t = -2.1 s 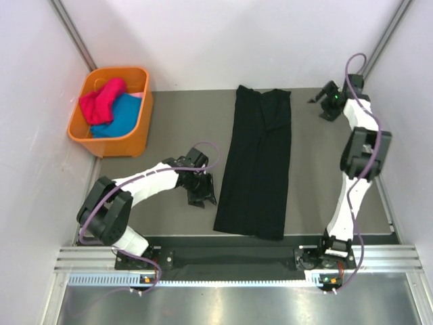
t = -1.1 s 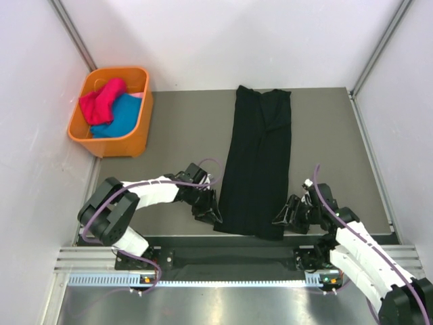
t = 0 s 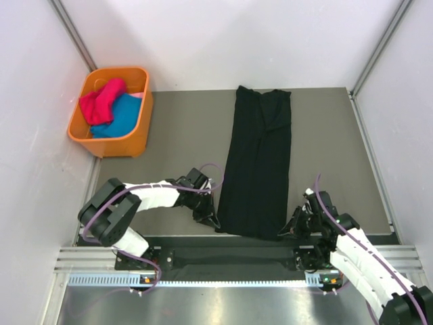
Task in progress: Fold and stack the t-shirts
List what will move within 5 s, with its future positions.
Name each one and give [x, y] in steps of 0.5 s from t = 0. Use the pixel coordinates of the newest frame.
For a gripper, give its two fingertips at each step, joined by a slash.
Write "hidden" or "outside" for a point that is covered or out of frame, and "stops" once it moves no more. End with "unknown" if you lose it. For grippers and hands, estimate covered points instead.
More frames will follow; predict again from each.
black t-shirt: [257, 166] [258, 170] [259, 156] [260, 141] [260, 139] stops
robot's left gripper: [220, 227]/[220, 227] [221, 232]/[221, 232] [233, 195]/[233, 195] [237, 150]/[237, 150] [236, 135]/[236, 135] [236, 134]/[236, 134] [216, 124]/[227, 120] [196, 174]/[206, 172] [185, 184]/[196, 182] [187, 184]/[199, 183] [217, 171]/[230, 167]
robot's right gripper: [279, 235]/[280, 235] [284, 236]/[284, 236] [286, 208]/[286, 208] [288, 150]/[288, 150] [291, 140]/[291, 140] [288, 139]/[288, 139] [299, 114]/[310, 121] [254, 157]/[269, 159] [252, 148]/[266, 149] [261, 106]/[276, 109] [283, 152]/[293, 158]

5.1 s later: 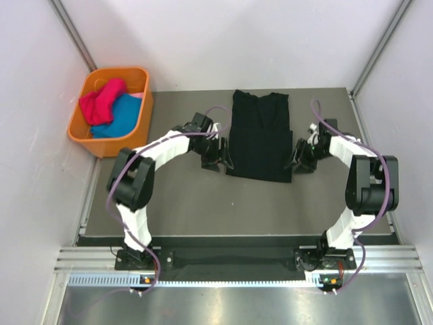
black t-shirt: [260, 137] [260, 137] [260, 137] [253, 152] [248, 162] stops
robot's left gripper: [221, 170]/[233, 167] [226, 173]/[234, 171] [231, 173]/[231, 173] [227, 201]/[227, 201] [216, 203]/[221, 202] [228, 205]/[229, 205] [222, 205]/[223, 205] [231, 164]/[233, 164] [221, 158]/[223, 157] [210, 178]/[219, 171] [217, 210]/[224, 201]
robot's right gripper: [285, 167]/[292, 172] [285, 179]/[291, 183] [288, 180]/[289, 181] [297, 197]/[298, 197] [281, 188]/[286, 189] [261, 202]/[264, 204] [279, 193]/[282, 196] [269, 161]/[271, 164] [282, 156]/[284, 160] [291, 170]/[303, 180] [284, 196]/[294, 209]

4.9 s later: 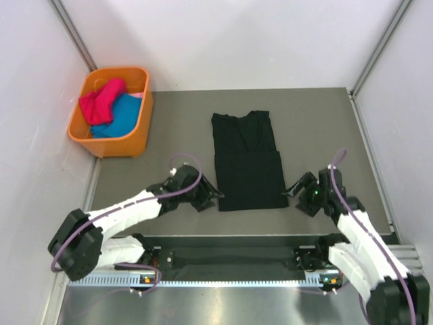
black t-shirt: [248, 162] [248, 162] [248, 162] [248, 162] [248, 162] [248, 162] [248, 162] [248, 163] [248, 169] [246, 153] [244, 144]
robot's left gripper: [215, 203]/[223, 195] [218, 222]/[222, 215] [221, 219]/[226, 208] [222, 214]/[225, 207] [222, 211]/[224, 208] [222, 212]/[225, 205] [222, 211]/[224, 206] [222, 210]/[222, 210] [220, 216]/[220, 216] [214, 163]/[214, 163] [213, 128]/[213, 128]
robot's right gripper: [284, 193]/[295, 205] [283, 201]/[291, 214] [280, 201]/[288, 213] [277, 201]/[285, 213] [276, 201]/[283, 212] [276, 201]/[281, 209] [277, 200]/[282, 208] [281, 206]/[281, 206] [282, 212]/[282, 212] [277, 173]/[277, 173] [270, 128]/[270, 128]

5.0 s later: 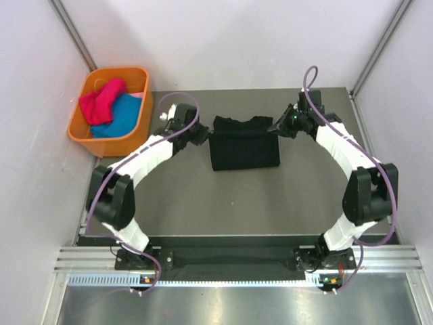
black t-shirt: [244, 144] [246, 141] [246, 138] [245, 136] [244, 135] stops
robot's left gripper: [211, 132]/[211, 132] [216, 120]/[216, 120] [217, 116]/[217, 116] [216, 112]/[216, 112] [216, 112]/[216, 112] [205, 103]/[209, 99] [224, 112]/[225, 110] [225, 115]/[226, 114] [217, 110]/[221, 106] [209, 115]/[217, 111] [208, 123]/[218, 119]
robot's right gripper: [270, 130]/[270, 130] [271, 121]/[271, 121] [269, 116]/[269, 116] [267, 112]/[267, 112] [266, 112]/[266, 113] [278, 101]/[283, 109] [249, 108]/[250, 109] [254, 109]/[254, 110] [274, 103]/[275, 107] [279, 119]/[285, 126] [274, 142]/[282, 147]

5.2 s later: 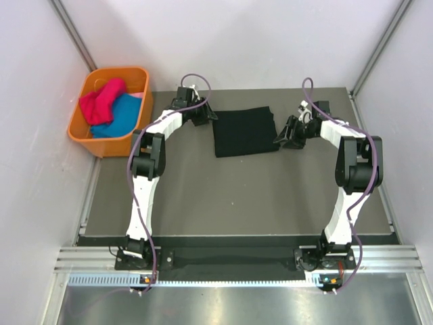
black t-shirt: [245, 132] [245, 132] [246, 132] [246, 132] [246, 132] [246, 133] [246, 133] [246, 133] [259, 136] [285, 150] [334, 183]
robot's left gripper: [210, 121]/[217, 118] [217, 118]/[217, 118] [211, 120]/[215, 118] [219, 130]/[221, 128] [226, 143]/[228, 142] [217, 150]/[222, 147] [209, 159]/[214, 156] [208, 161]/[213, 158] [208, 161]/[213, 158] [205, 175]/[209, 171] [208, 188]/[212, 186]
robot's right gripper: [274, 142]/[281, 146] [275, 146]/[276, 146] [277, 151]/[279, 152] [265, 131]/[269, 134] [266, 140]/[269, 143] [281, 124]/[291, 131] [269, 111]/[279, 116] [262, 115]/[268, 118] [268, 121]/[268, 121] [318, 156]/[318, 157] [361, 204]/[361, 205]

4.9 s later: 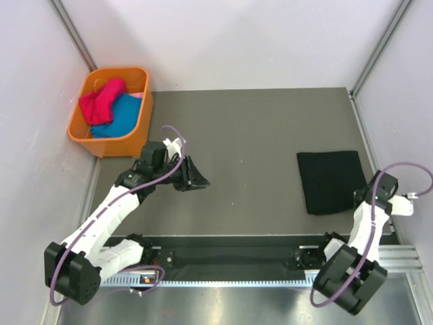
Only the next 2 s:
black t-shirt: [333, 182] [340, 190] [345, 195] stops
robot's left gripper: [206, 185]/[211, 183] [209, 197]/[213, 196] [209, 199]/[214, 198] [208, 200]/[213, 199] [205, 213]/[210, 212]
robot's right gripper: [359, 201]/[359, 201] [365, 214]/[365, 215] [371, 218]/[372, 220] [362, 177]/[374, 195] [255, 187]/[270, 191]

